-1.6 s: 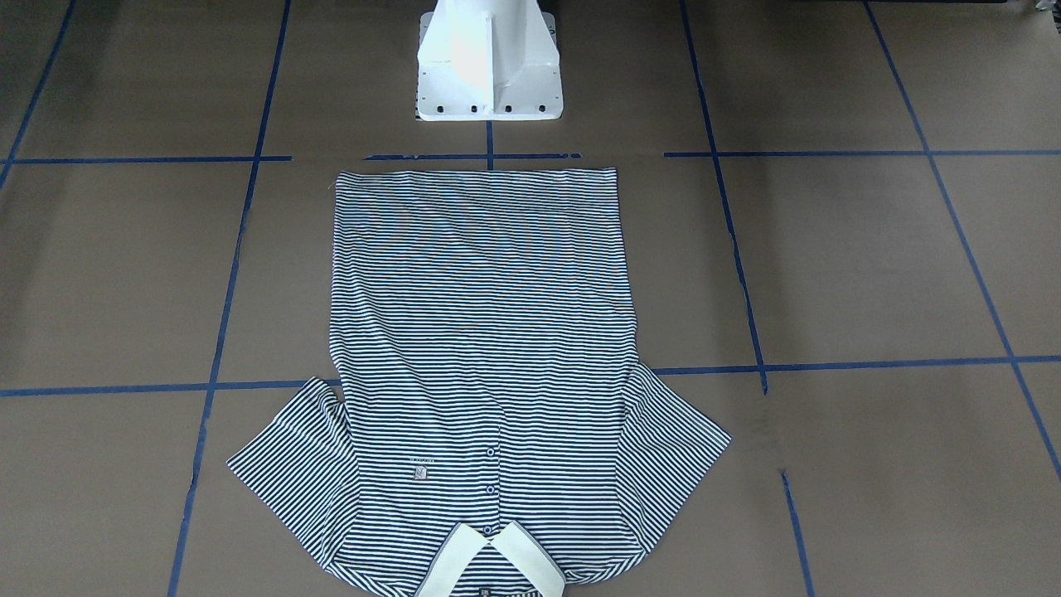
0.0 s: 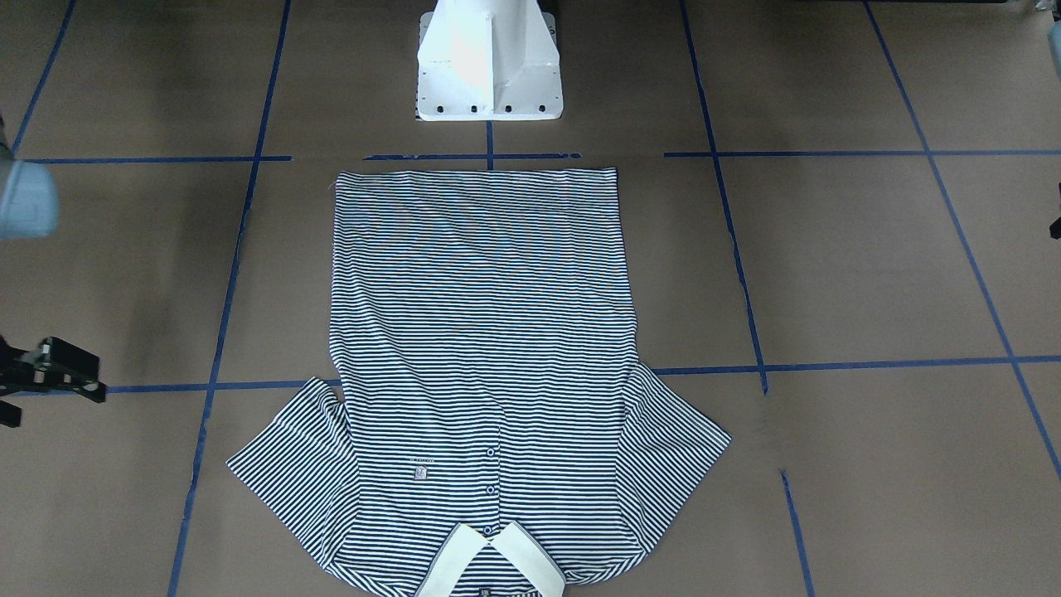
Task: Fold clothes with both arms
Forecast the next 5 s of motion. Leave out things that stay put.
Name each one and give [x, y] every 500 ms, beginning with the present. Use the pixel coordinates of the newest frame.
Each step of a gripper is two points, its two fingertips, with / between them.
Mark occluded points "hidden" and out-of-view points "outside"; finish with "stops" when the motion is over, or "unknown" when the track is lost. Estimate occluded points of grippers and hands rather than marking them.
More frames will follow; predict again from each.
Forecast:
robot's left gripper: outside/[1052, 239] outside/[993, 269] stops
robot's right gripper: [104, 398]/[26, 420] [215, 435]/[143, 451] [259, 445]/[193, 457] [264, 455]/[204, 465] [269, 462]/[213, 471] [267, 461]/[213, 471] [253, 466]/[237, 469] [260, 461]/[260, 461] [323, 431]/[323, 431] [413, 454]/[412, 455] [422, 473]/[422, 473]

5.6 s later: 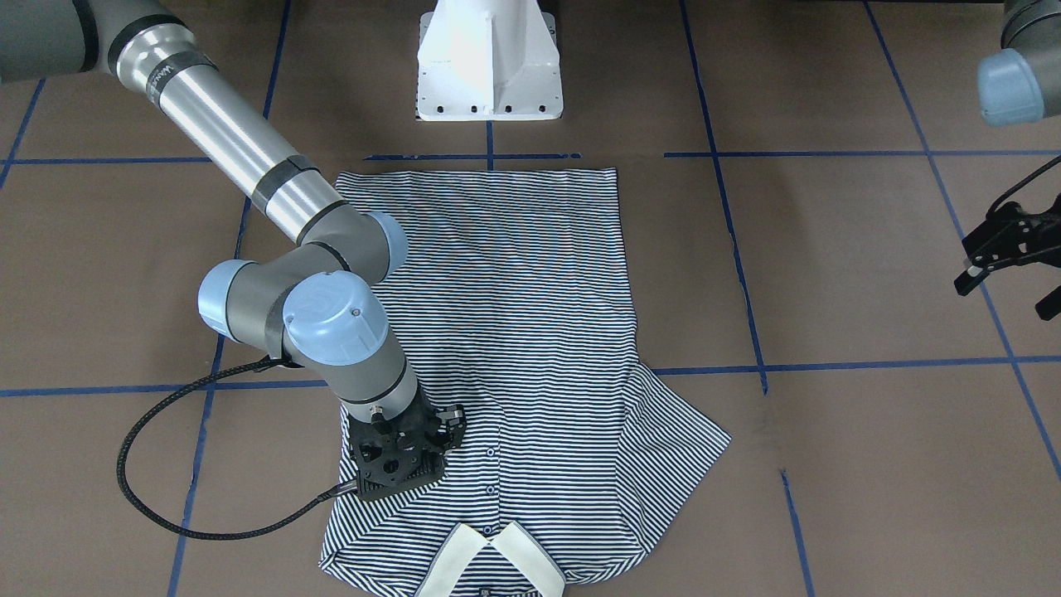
robot's left gripper: [1036, 315]/[959, 292] [878, 349]/[810, 349] [785, 408]/[727, 416] [751, 426]/[694, 434] [746, 435]/[689, 445] [745, 438]/[691, 448] [732, 444]/[699, 449] [706, 443]/[704, 443] [641, 426]/[639, 427] [568, 449]/[567, 449] [570, 449]/[540, 457]
robot's right gripper: [441, 463]/[417, 471] [456, 411]/[392, 421] [378, 355]/[311, 363] [316, 351]/[248, 363] [299, 354]/[231, 369] [300, 354]/[233, 369] [299, 354]/[232, 369] [298, 354]/[230, 369] [292, 353]/[225, 367] stops

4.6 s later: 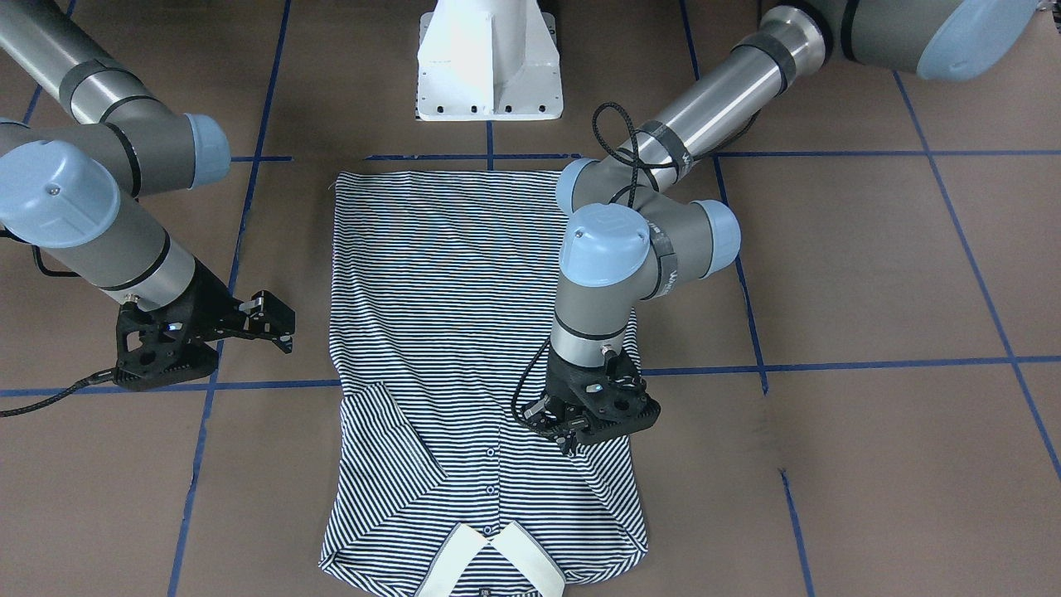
robot's left gripper: [566, 450]/[564, 451] [570, 448]/[537, 456] [595, 407]/[534, 417] [657, 333]/[596, 337] [683, 278]/[619, 278] [682, 274]/[617, 274] [680, 274]/[615, 274] [680, 275]/[615, 275] [681, 277]/[617, 278] [680, 277]/[616, 277] [660, 254]/[602, 258]
robot's right gripper: [288, 348]/[221, 363] [290, 348]/[222, 363] [300, 330]/[234, 342] [325, 250]/[267, 254] [378, 189]/[326, 189] [380, 174]/[330, 173] [373, 176]/[323, 174] [371, 178]/[323, 175] [359, 178]/[341, 177] [351, 178]/[350, 177] [350, 174]/[349, 174]

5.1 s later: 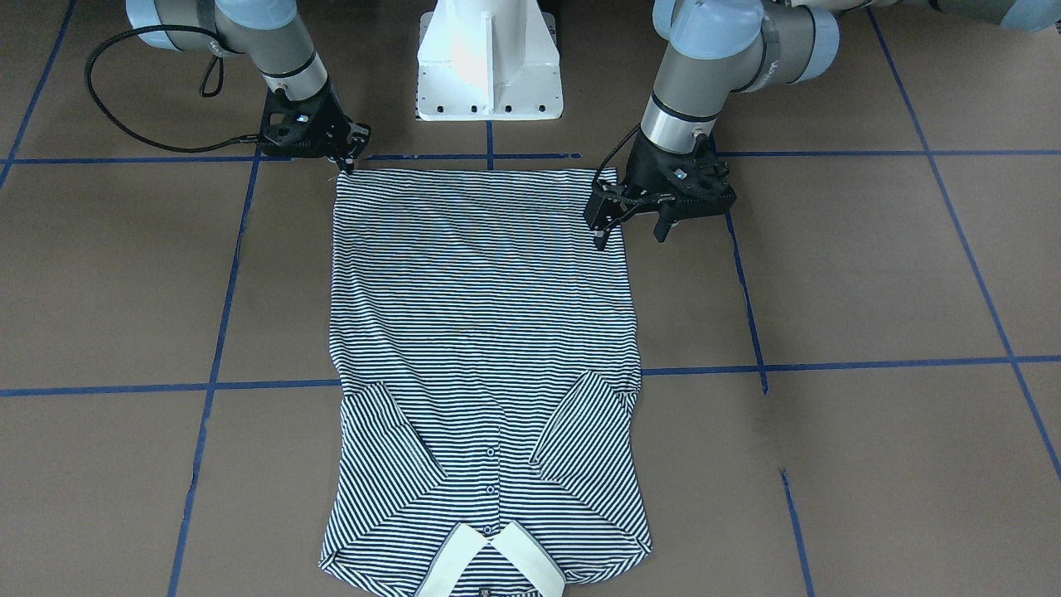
striped polo shirt: [486, 383] [486, 383] [486, 383] [486, 383] [485, 372] [485, 352] [484, 333] [487, 330] [490, 326] [493, 348] [496, 378]
robot's left gripper: [655, 241]/[600, 248] [641, 182]/[595, 197] [627, 165]/[586, 183] [626, 171]/[589, 188] [609, 179]/[601, 182] [600, 160]/[599, 161] [601, 88]/[600, 88] [604, 75]/[603, 75] [628, 146]/[626, 146] [655, 250]/[654, 251] [680, 358]/[679, 358]
robot's right gripper: [350, 172]/[349, 172] [354, 165]/[353, 165] [356, 164]/[355, 164] [355, 164]/[354, 164] [355, 164]/[354, 164] [354, 156]/[353, 156] [334, 106]/[333, 106] [336, 100]/[335, 100] [338, 212]/[337, 212] [324, 337]/[324, 337] [339, 417]/[338, 417]

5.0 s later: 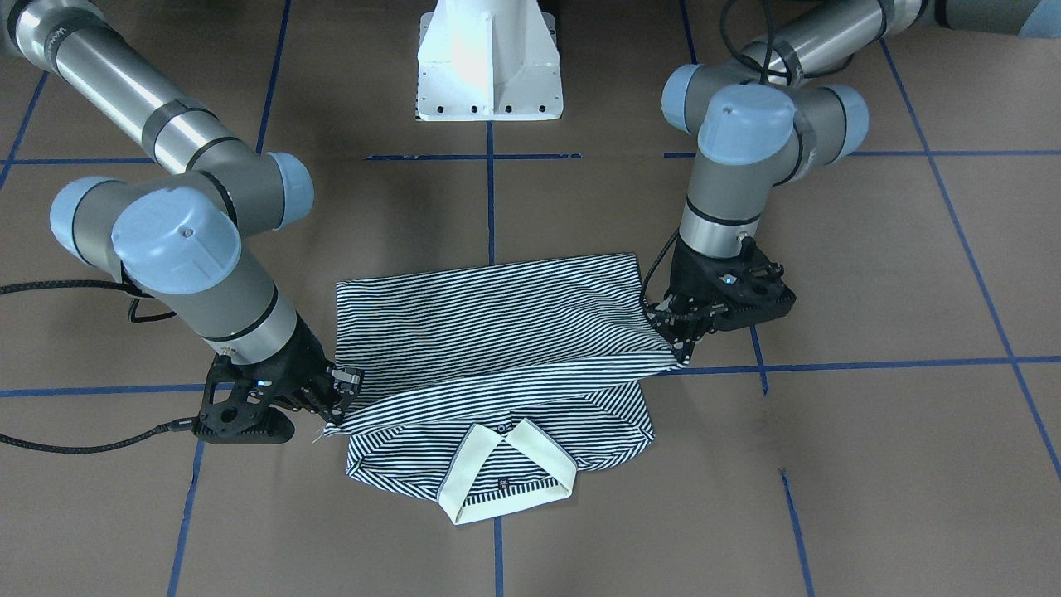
robot's left gripper: [680, 356]/[679, 356] [687, 399]/[686, 399] [678, 405]/[677, 405] [671, 405]/[660, 408] [694, 393]/[639, 409] [687, 382]/[627, 399] [685, 379]/[626, 395] [680, 376]/[621, 393] stops
robot's right gripper: [339, 415]/[338, 415] [332, 444]/[331, 444] [340, 450]/[340, 450] [352, 452]/[332, 453] [367, 442]/[305, 444] [372, 358]/[315, 357] [390, 292]/[336, 291] [385, 290]/[331, 287] [378, 296]/[328, 292] [360, 300]/[349, 299] [346, 290]/[344, 290]

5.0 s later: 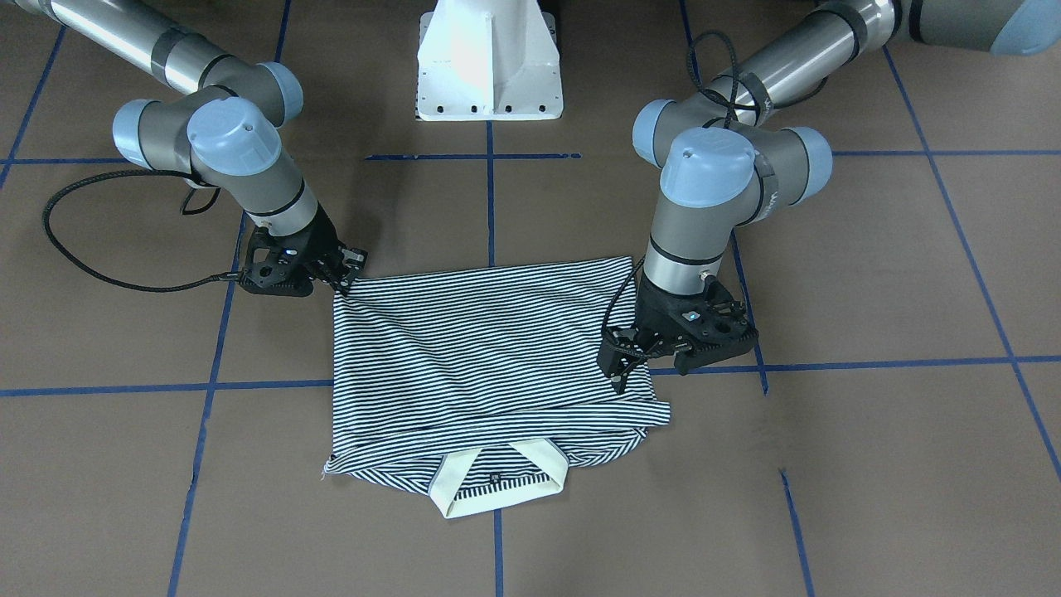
striped polo shirt: [491, 376] [447, 318] [404, 259] [380, 226] [380, 226] [380, 226] [380, 226] [398, 235] [422, 249] [445, 266] [459, 299]
robot's left gripper: [677, 374]/[618, 390] [659, 362]/[602, 378] [644, 352]/[587, 367] [606, 293]/[552, 305] [567, 218]/[520, 232] [556, 201]/[514, 216] [552, 205]/[520, 217] [537, 212]/[536, 213] [564, 244]/[563, 245] [588, 319]/[587, 319] [583, 393]/[581, 393]
robot's right gripper: [347, 291]/[345, 291] [315, 199]/[313, 199] [320, 104]/[317, 104] [351, 114]/[312, 107] [358, 149]/[306, 147] [353, 157]/[301, 156] [354, 157]/[302, 156] [352, 158]/[300, 158] [351, 159]/[299, 158] [344, 169]/[292, 166] [343, 178]/[291, 174]

